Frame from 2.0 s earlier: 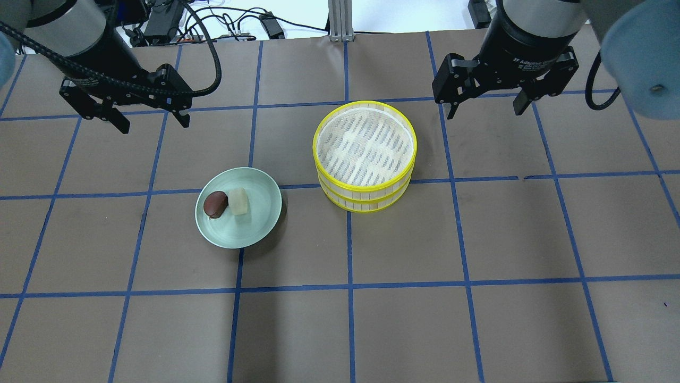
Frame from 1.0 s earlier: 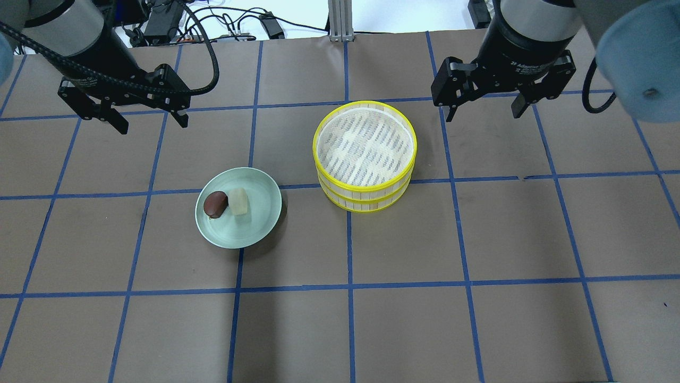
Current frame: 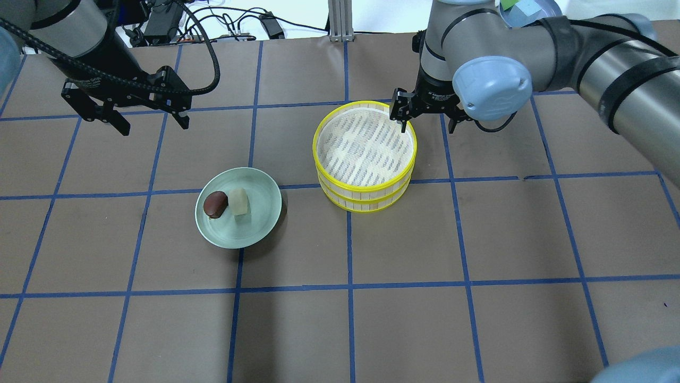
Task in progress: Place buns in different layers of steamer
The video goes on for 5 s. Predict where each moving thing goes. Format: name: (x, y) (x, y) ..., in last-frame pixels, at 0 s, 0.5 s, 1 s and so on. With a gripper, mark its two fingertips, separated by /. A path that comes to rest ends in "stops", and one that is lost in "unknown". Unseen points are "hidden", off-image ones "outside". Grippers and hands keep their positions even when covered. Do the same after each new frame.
yellow-rimmed steamer tray: (364, 150) (365, 150) (369, 146) (380, 138) (418, 135) (435, 143) (440, 143) (441, 141) (447, 141) (451, 142) (461, 145)
white bun: (239, 201) (239, 201) (239, 201) (239, 201) (239, 201) (239, 201) (239, 199) (239, 186) (249, 160) (293, 139) (340, 129)
robot's left gripper: (132, 133)/(186, 126) (160, 145)/(207, 139) (188, 159)/(227, 153) (206, 181)/(238, 177) (218, 187)/(248, 183) (223, 192)/(249, 190) (234, 194)/(239, 193) (234, 180)/(237, 180) (244, 153)/(246, 153) (288, 129)/(290, 129) (336, 118)/(338, 118)
robot's right gripper: (406, 127)/(450, 129) (403, 136)/(439, 138) (417, 143)/(424, 144) (433, 135)/(437, 135) (485, 130)/(490, 130) (516, 135)/(522, 135) (517, 134)/(523, 134) (515, 130)/(521, 130) (524, 130)/(530, 130) (527, 130)/(533, 129) (538, 129)/(544, 129)

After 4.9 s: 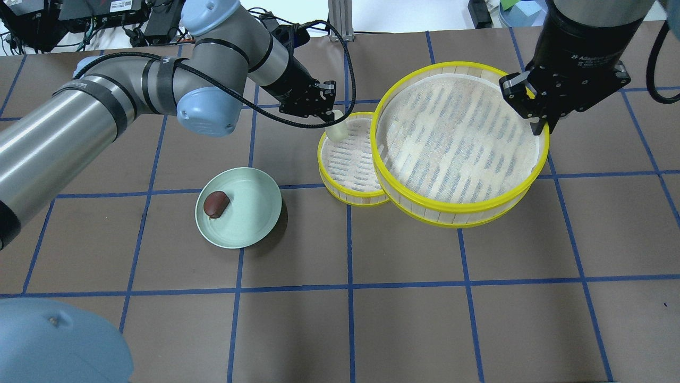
yellow-rimmed steamer tray: (460, 145) (466, 145) (468, 144) (449, 135) (409, 118) (377, 127) (371, 135) (369, 139) (368, 143) stops
white bun: (337, 127) (354, 139) (370, 136) (377, 130) hidden hidden hidden hidden hidden hidden hidden
brown bun: (216, 204) (216, 204) (216, 204) (216, 204) (216, 204) (216, 204) (216, 204) (217, 206) (219, 207) (217, 188) (220, 166)
robot's left gripper: (329, 119)/(331, 118) (357, 124)/(359, 124) (346, 125)/(368, 118) (279, 117)/(316, 110) (208, 129)/(247, 134) (195, 170)/(231, 179) (198, 187)/(230, 198) (203, 196)/(234, 206) (209, 200)/(232, 208) (216, 192)/(222, 194) (213, 164)/(217, 165)
robot's right gripper: (536, 129)/(542, 129) (545, 128)/(551, 127) (546, 128)/(552, 127) (533, 116)/(539, 115) (468, 104)/(472, 104) (429, 123)/(433, 123) (419, 131)/(423, 131) (416, 137)/(419, 137) (417, 142)/(421, 142) (418, 144)/(421, 144) (415, 145)/(426, 145)

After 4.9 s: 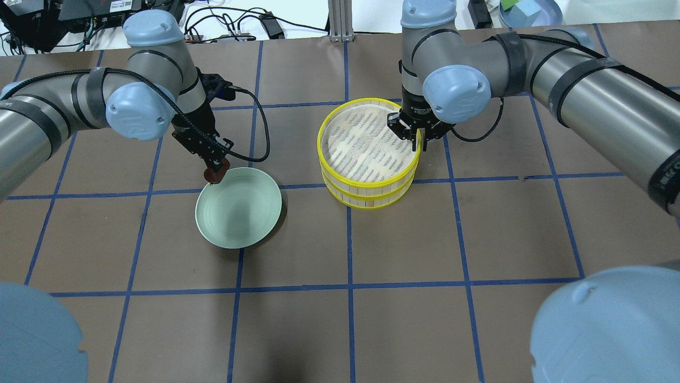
brown bun: (216, 170) (239, 147) (265, 125) (337, 120) (360, 118) (379, 125) (390, 130) stops
robot's left gripper: (214, 168)/(218, 169) (214, 143)/(218, 144) (263, 120)/(267, 120) (334, 116)/(337, 116) (360, 116)/(363, 115) (348, 115)/(374, 107) (315, 116)/(354, 108) (227, 105)/(269, 104) (160, 118)/(211, 120) (141, 136)/(198, 137) (142, 137)/(199, 134)
robot's right gripper: (417, 146)/(424, 146) (418, 132)/(457, 132) (441, 119)/(502, 119) (462, 117)/(527, 115) (476, 109)/(540, 108) (476, 106)/(540, 105) (477, 107)/(542, 106) (478, 109)/(543, 108) stops

